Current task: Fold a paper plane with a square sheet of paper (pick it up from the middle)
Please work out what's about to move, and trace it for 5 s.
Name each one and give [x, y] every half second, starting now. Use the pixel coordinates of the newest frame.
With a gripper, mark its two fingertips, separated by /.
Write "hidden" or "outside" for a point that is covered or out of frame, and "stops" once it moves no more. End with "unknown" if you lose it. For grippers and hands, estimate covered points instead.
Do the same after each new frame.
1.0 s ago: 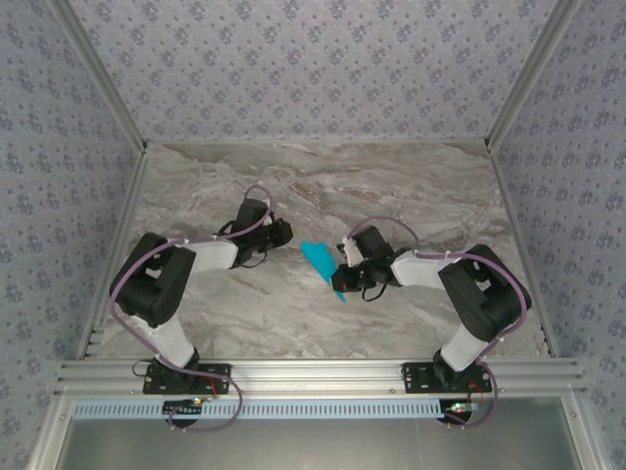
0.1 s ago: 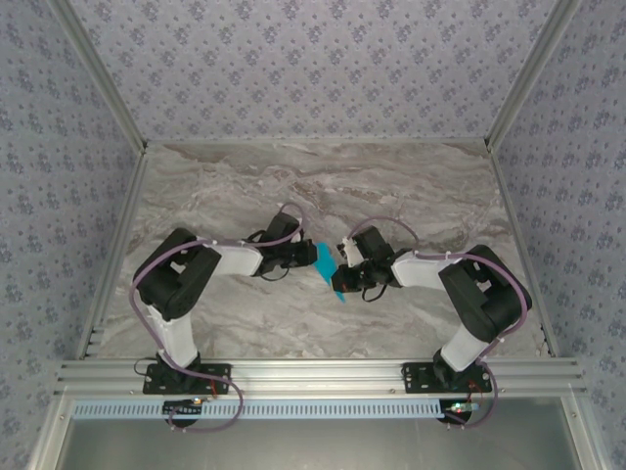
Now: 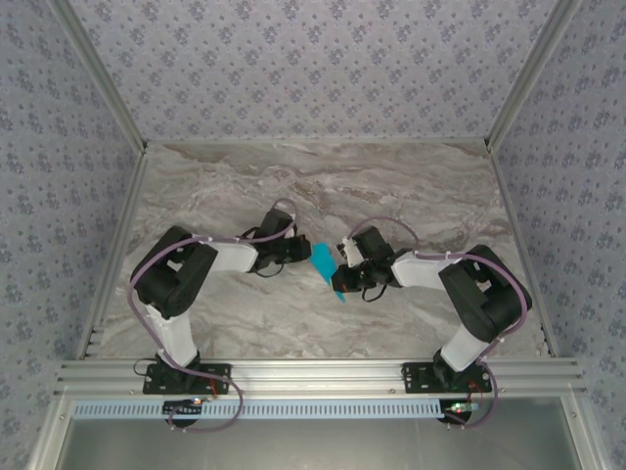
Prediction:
robot's left gripper: [307, 250]/[308, 249] [279, 231]/[292, 229] [289, 237]/[323, 234] [313, 264]/[339, 259] [312, 275]/[324, 271] [318, 269]/[318, 269] [335, 238]/[335, 238] [327, 254]/[327, 254] [315, 271]/[315, 271] stops
robot's right gripper: [333, 288]/[334, 287] [335, 278]/[345, 278] [370, 255]/[400, 262] [391, 256]/[421, 268] [389, 259]/[418, 271] [388, 259]/[416, 272] [388, 256]/[416, 269] [384, 257]/[409, 270] [343, 275]/[360, 276] [326, 278]/[337, 277] [322, 283]/[336, 281]

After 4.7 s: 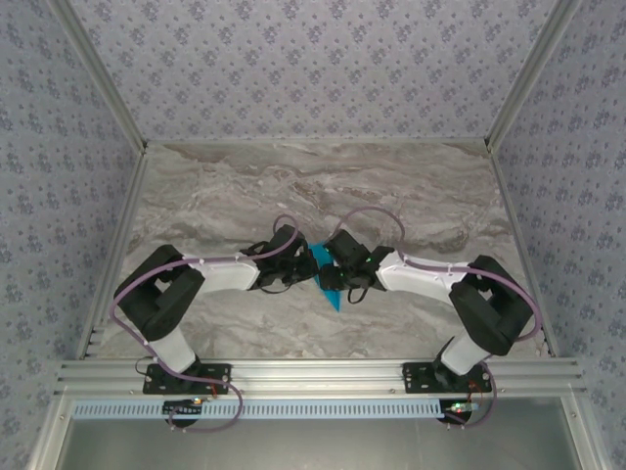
blue paper plane: [326, 270] [329, 270] [332, 270] [332, 258] [335, 243] [337, 227] stops
robot's left gripper: [315, 270]/[316, 269] [315, 269]/[316, 269] [279, 261]/[304, 251] [257, 266]/[288, 254] [247, 264]/[278, 251] [223, 252]/[256, 238] [164, 230]/[199, 214] [153, 251]/[189, 239] [171, 236]/[205, 230] [177, 229]/[210, 225] [177, 226]/[209, 222]
robot's right gripper: [324, 280]/[337, 279] [325, 284]/[336, 282] [335, 279]/[338, 278] [337, 274]/[339, 274] [343, 236]/[345, 236] [333, 229]/[349, 230] [403, 191]/[439, 203] [440, 233]/[475, 244] [426, 226]/[460, 231] [418, 225]/[452, 227] [418, 224]/[452, 227]

